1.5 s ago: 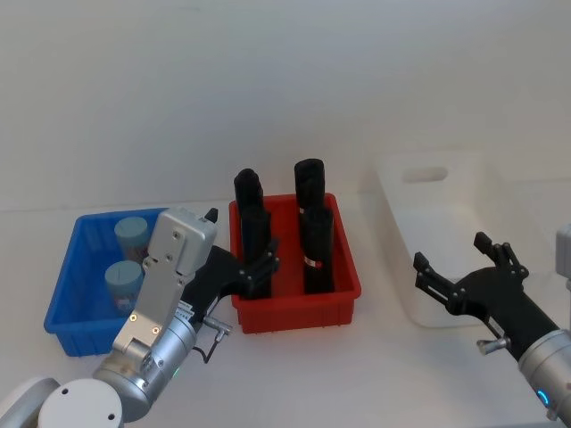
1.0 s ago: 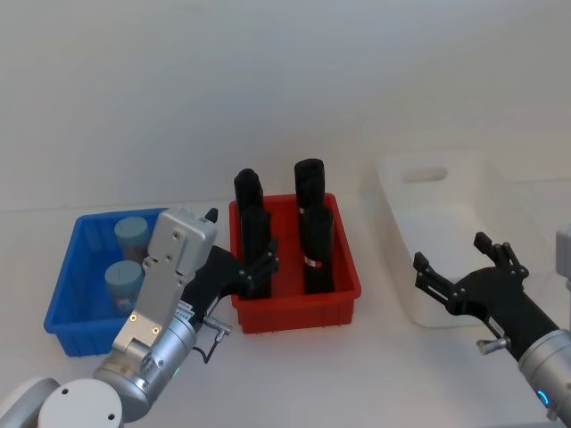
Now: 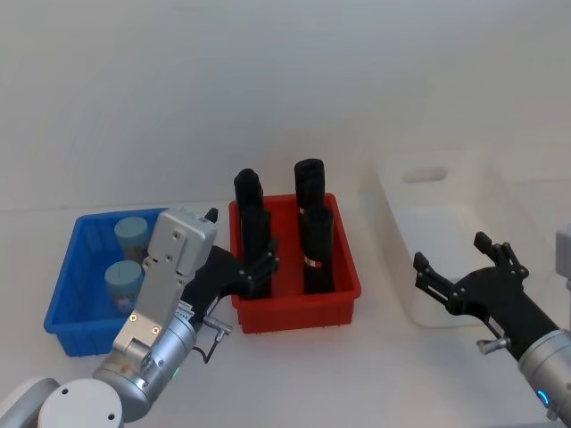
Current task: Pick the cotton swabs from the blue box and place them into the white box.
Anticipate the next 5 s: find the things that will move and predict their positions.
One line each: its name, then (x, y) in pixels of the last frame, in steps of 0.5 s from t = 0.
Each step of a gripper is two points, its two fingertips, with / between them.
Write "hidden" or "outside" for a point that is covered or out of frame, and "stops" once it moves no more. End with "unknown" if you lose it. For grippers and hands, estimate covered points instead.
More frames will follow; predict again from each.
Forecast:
cotton swab jar with light blue lid: (127, 288) (127, 288) (127, 288) (127, 288) (127, 288) (127, 288) (127, 288) (123, 288) (120, 288) (120, 281) (130, 252)
robot's left gripper: (213, 217)/(271, 244) (213, 217)/(271, 244) (207, 215)/(264, 241) (174, 211)/(230, 231) (130, 226)/(184, 239) (100, 243)/(153, 250) (92, 252)/(144, 257) (89, 264)/(140, 268) (94, 273)/(136, 275) (99, 266)/(133, 268) (109, 232)/(143, 237)

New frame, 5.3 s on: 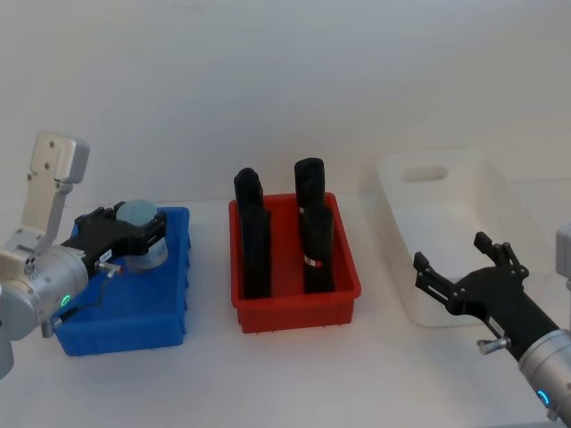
cotton swab jar with light blue lid: (142, 235) (182, 226) (229, 225) (278, 236) (303, 243) (310, 245) (312, 245) (312, 245) (312, 245) (311, 244) (327, 238)
robot's left gripper: (125, 211)/(160, 219) (162, 196)/(195, 209) (217, 196)/(247, 214) (275, 205)/(301, 227) (298, 209)/(322, 233) (304, 211)/(328, 235) (306, 211)/(330, 236) (307, 211)/(331, 236) (307, 211)/(331, 236) (307, 211)/(330, 235) (301, 206)/(335, 242)
robot's right gripper: (418, 259)/(476, 238) (418, 259)/(476, 238) (418, 259)/(476, 238) (413, 260)/(471, 238) (373, 277)/(426, 247) (343, 305)/(390, 267) (324, 300)/(368, 257) (310, 288)/(354, 243) (296, 287)/(337, 244) (297, 273)/(324, 245) (297, 268)/(324, 241)

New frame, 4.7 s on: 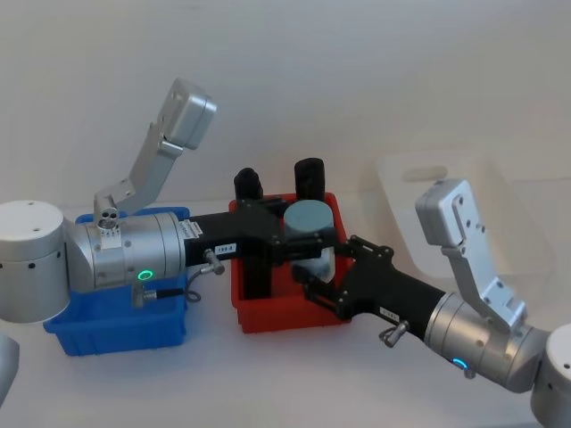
cotton swab jar with light blue lid: (310, 243) (338, 235) (366, 226) (408, 216) (457, 238) (481, 276) (493, 268) stops
robot's left gripper: (306, 210)/(332, 237) (301, 206)/(336, 242) (301, 206)/(336, 242) (301, 206)/(336, 242) (301, 206)/(336, 242) (301, 206)/(336, 242) (301, 206)/(336, 242) (301, 206)/(336, 242) (289, 210)/(329, 246) (271, 211)/(316, 247) (252, 213)/(301, 246)
robot's right gripper: (296, 271)/(323, 243) (299, 266)/(327, 239) (330, 256)/(359, 233) (388, 239)/(420, 221) (443, 223)/(477, 211) (448, 224)/(498, 208) (449, 205)/(501, 188) (450, 193)/(504, 176) (442, 210)/(496, 192) (428, 238)/(484, 218) (418, 258)/(476, 237)

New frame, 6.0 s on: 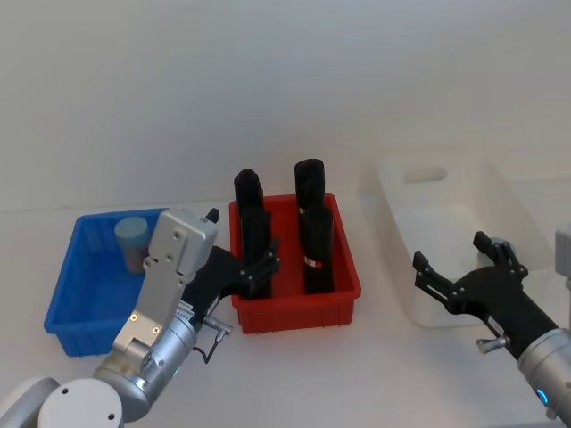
black roll with red label: (318, 250) (318, 250) (318, 250) (318, 250) (318, 250) (318, 250) (316, 249) (317, 246) (331, 218) (352, 189) (401, 182)
robot's right gripper: (417, 258)/(475, 237) (406, 253)/(462, 230) (375, 248)/(423, 222) (340, 252)/(382, 223) (316, 252)/(354, 222) (303, 249)/(338, 219) (298, 247)/(320, 227) (303, 238)/(318, 224) (319, 204)/(335, 193) (340, 174)/(357, 164) (388, 161)/(408, 154)

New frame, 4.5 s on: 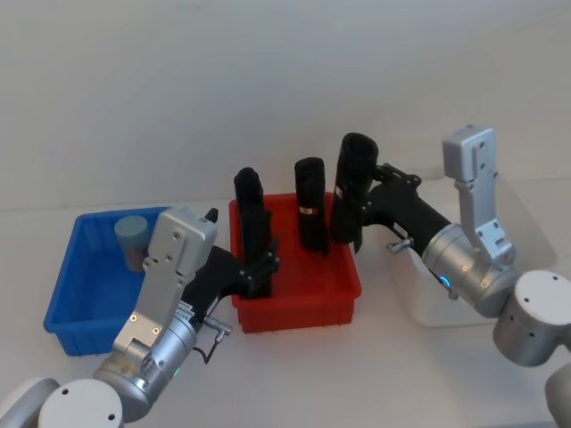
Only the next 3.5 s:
black roll with red label: (352, 189) (401, 182) (442, 190) (460, 246) (464, 259) stops
robot's right gripper: (340, 174)/(357, 164) (388, 161)/(408, 154) (436, 163)/(458, 157) (439, 169)/(487, 157) (440, 171)/(497, 158) stops

